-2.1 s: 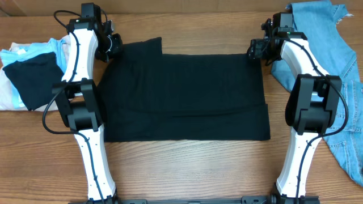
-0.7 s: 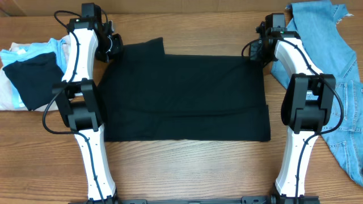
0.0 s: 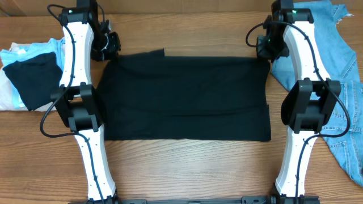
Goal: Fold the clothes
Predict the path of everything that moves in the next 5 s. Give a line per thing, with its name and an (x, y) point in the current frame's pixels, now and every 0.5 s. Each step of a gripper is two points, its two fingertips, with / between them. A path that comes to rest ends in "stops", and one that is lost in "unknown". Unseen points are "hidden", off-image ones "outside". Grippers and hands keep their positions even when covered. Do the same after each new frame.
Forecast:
black t-shirt: (181, 97) (181, 105) (181, 107) (181, 112) (182, 114) stops
robot's left gripper: (118, 58)/(118, 58) (112, 74)/(112, 74) (110, 75)/(110, 75) (109, 88)/(109, 88) (111, 102)/(111, 102) (110, 104)/(110, 104) (114, 114)/(114, 114) (99, 121)/(109, 121) (93, 100)/(108, 98) (105, 92)/(120, 88) (112, 111)/(121, 109)
robot's right gripper: (264, 60)/(265, 60) (265, 77)/(267, 77) (266, 80)/(267, 80) (268, 94)/(269, 94) (267, 100)/(275, 101) stops

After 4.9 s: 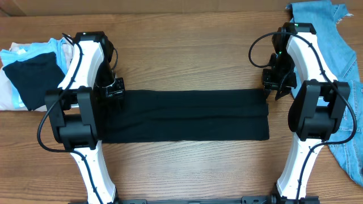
black t-shirt: (181, 116) (181, 117) (181, 117) (176, 113) (170, 109) (168, 108) (179, 107) (183, 106) stops
robot's left gripper: (111, 110)/(121, 108) (121, 120)/(129, 118) (118, 122)/(129, 120) (103, 110)/(114, 106) (97, 107)/(111, 102) (94, 101)/(109, 97) (95, 102)/(108, 99) (99, 101)/(112, 98) (101, 100)/(114, 97) stops
robot's right gripper: (267, 99)/(276, 100) (267, 98)/(276, 99) (266, 96)/(276, 98) (268, 94)/(278, 97) (255, 103)/(263, 107) (236, 104)/(243, 107) (248, 106)/(248, 106) (278, 93)/(278, 93) (224, 92)/(225, 92) (206, 98)/(214, 96) (209, 98)/(219, 97)

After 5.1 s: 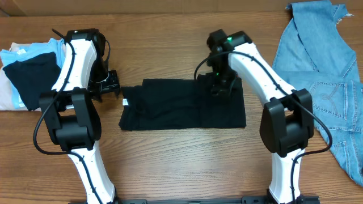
black t-shirt: (184, 105) (185, 105) (185, 106) (167, 104) (121, 95) (149, 98) (154, 101) stops
robot's left gripper: (103, 101)/(118, 97) (119, 104)/(134, 99) (137, 108)/(145, 106) (118, 103)/(119, 103) (93, 81)/(94, 80) (145, 78)/(146, 78) (157, 81)/(159, 81) (158, 86)/(167, 86) (157, 89)/(167, 89) (131, 63)/(140, 62) (127, 83)/(136, 81)
robot's right gripper: (215, 96)/(225, 95) (242, 79)/(254, 79) (246, 78)/(258, 78) (246, 78)/(259, 78) (247, 79)/(259, 79) (247, 79)/(259, 79) (247, 79)/(259, 80) (247, 79)/(259, 79) (246, 80)/(258, 80) (188, 68)/(198, 64) (158, 71)/(167, 69)

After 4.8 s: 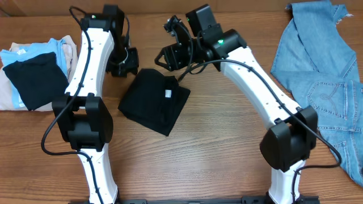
black t-shirt: (154, 102) (154, 102) (154, 102) (154, 102) (154, 102) (154, 103) (155, 104) (155, 107) (154, 111) stops
robot's left gripper: (127, 76)/(136, 74) (126, 87)/(136, 85) (125, 85)/(135, 83) (124, 82)/(136, 80) (124, 82)/(136, 80) (124, 82)/(136, 80) (124, 90)/(135, 88) (124, 125)/(133, 124) (121, 112)/(135, 109) (131, 72)/(144, 72) (135, 99)/(147, 99)
robot's right gripper: (157, 63)/(167, 59) (178, 101)/(189, 101) (198, 100)/(210, 99) (174, 104)/(187, 100) (171, 122)/(176, 121) (175, 131)/(177, 130) (183, 125)/(190, 122) (204, 103)/(212, 101) (219, 95)/(228, 93) (184, 110)/(189, 108) (170, 135)/(176, 134)

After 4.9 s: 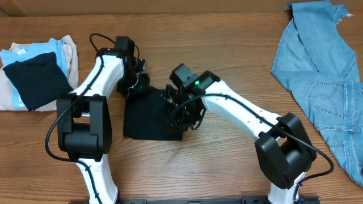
black t-shirt: (154, 112) (157, 120) (159, 126) (159, 126) (159, 126) (159, 126) (159, 126) (166, 130) (166, 132) (166, 135) (166, 135)
robot's left gripper: (136, 94)/(148, 94) (133, 118)/(142, 118) (136, 119)/(143, 118) (140, 94)/(149, 93) (151, 98)/(161, 99) (152, 104)/(162, 105) (154, 105)/(163, 106) (153, 105)/(164, 107) (152, 114)/(162, 115) (150, 121)/(159, 121) (150, 100)/(160, 99)
robot's right gripper: (169, 131)/(174, 129) (176, 137)/(183, 135) (198, 128)/(205, 127) (191, 124)/(201, 123) (185, 118)/(196, 116) (182, 127)/(191, 124) (186, 128)/(186, 128) (198, 139)/(199, 138) (202, 138)/(206, 137) (209, 124)/(213, 124) (209, 124)/(213, 123)

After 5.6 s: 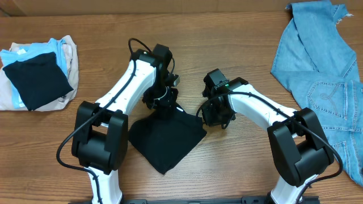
black t-shirt: (166, 135) (166, 135) (166, 135) (167, 135) (169, 138) (152, 116) (121, 76) (116, 69) (116, 71) stops
robot's left gripper: (166, 110)/(170, 110) (172, 93)/(179, 95) (151, 84)/(168, 87) (159, 111)/(172, 113) (171, 117)/(173, 118) (149, 86)/(149, 86) (103, 55)/(103, 56) (91, 53)/(92, 53) (98, 48)/(99, 48) (106, 51)/(108, 51) (114, 49)/(115, 50)
robot's right gripper: (209, 124)/(213, 123) (209, 125)/(213, 124) (209, 125)/(214, 124) (209, 125)/(214, 124) (209, 125)/(214, 124) (223, 117)/(228, 116) (234, 105)/(239, 105) (234, 106)/(240, 106) (234, 106)/(240, 106) (204, 68)/(216, 66) (170, 43)/(180, 42)

